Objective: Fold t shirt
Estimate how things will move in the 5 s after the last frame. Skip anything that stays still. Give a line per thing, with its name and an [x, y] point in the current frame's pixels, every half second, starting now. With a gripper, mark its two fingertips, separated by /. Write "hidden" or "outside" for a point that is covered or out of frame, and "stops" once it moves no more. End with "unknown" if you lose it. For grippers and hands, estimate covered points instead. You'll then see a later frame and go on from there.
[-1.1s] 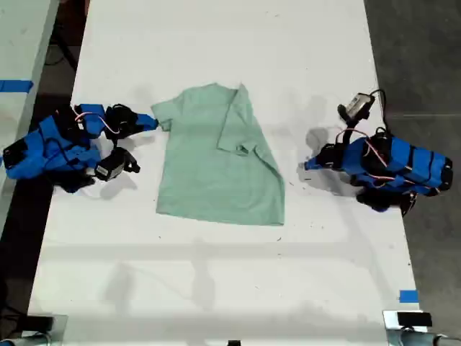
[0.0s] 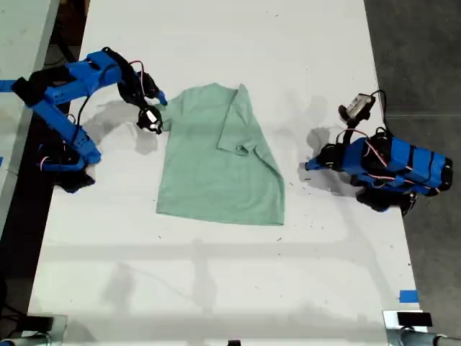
robot's left gripper: [157, 98]/[167, 95] [163, 110]/[164, 110] [196, 107]/[196, 106] [213, 127]/[234, 129] [185, 114]/[188, 112] [160, 141]/[160, 141] [158, 135]/[158, 135] [161, 130]/[161, 130] stops

